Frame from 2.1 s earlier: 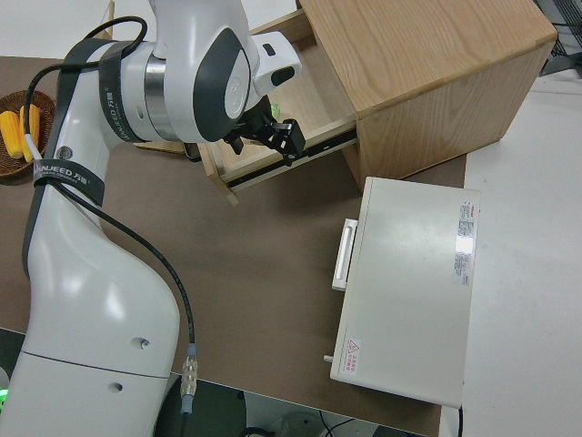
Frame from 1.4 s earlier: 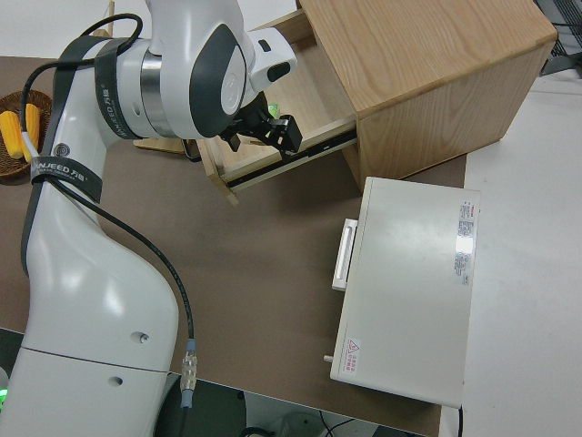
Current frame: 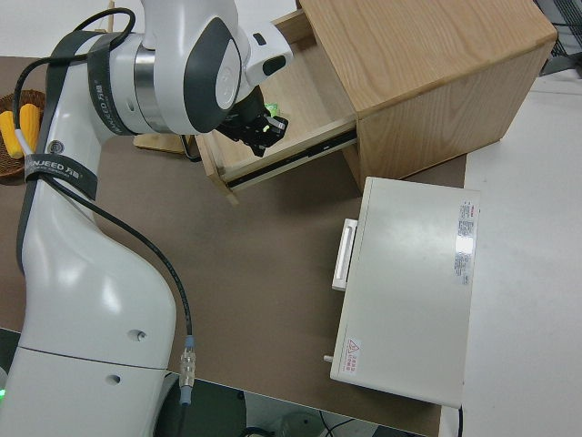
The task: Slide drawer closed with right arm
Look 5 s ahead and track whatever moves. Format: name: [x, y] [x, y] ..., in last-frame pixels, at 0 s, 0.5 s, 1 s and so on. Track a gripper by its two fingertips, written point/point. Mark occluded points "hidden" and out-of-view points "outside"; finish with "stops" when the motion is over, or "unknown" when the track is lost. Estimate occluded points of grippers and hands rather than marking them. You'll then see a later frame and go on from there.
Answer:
wooden drawer with black handle: [264, 104] [264, 104] [264, 104] [264, 104] [264, 104] [264, 104] [264, 104] [264, 104] [265, 103] [267, 102] [282, 96]
black robot gripper: [255, 153]/[261, 156] [239, 159]/[245, 161] [223, 164]/[229, 166] [183, 160]/[189, 159] [140, 154]/[145, 150] [122, 152]/[127, 146] [133, 152]/[138, 148] [145, 151]/[150, 147] [159, 146]/[164, 142] [173, 142]/[178, 137] [195, 135]/[199, 130]

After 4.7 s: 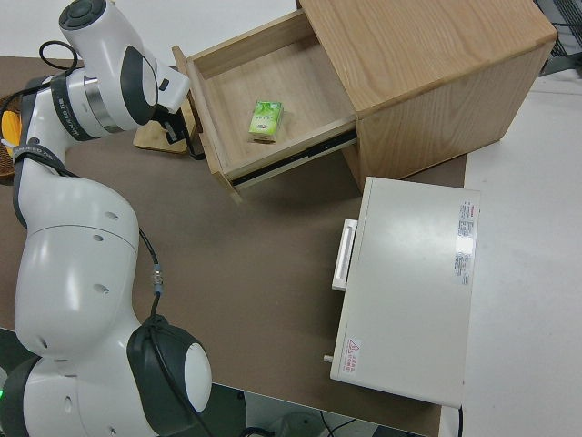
wooden drawer with black handle: [267, 102] [294, 91] [316, 81] [335, 74] [361, 63] [388, 53] stops
black robot gripper: [180, 139]/[185, 135] [208, 131]/[212, 126] [231, 125]/[235, 121] [253, 125]/[257, 120] [286, 126]/[290, 121] [319, 127]/[323, 122] [323, 127]/[327, 122] [323, 127]/[328, 122] [323, 127]/[328, 122] [317, 129]/[322, 124] [284, 138]/[288, 137]

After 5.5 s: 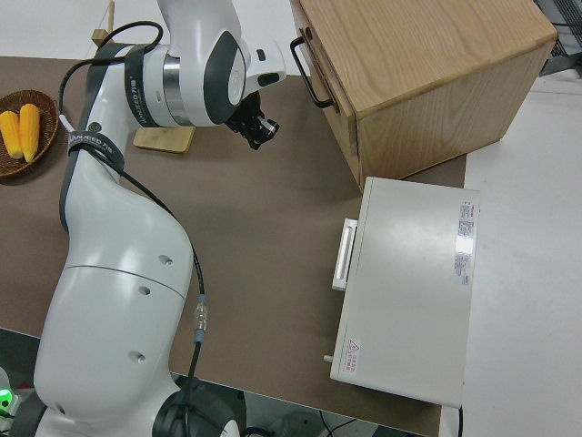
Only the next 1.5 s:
black robot gripper: [253, 147]/[257, 148] [267, 158]/[272, 160] [278, 167]/[285, 169] [263, 162]/[277, 164]

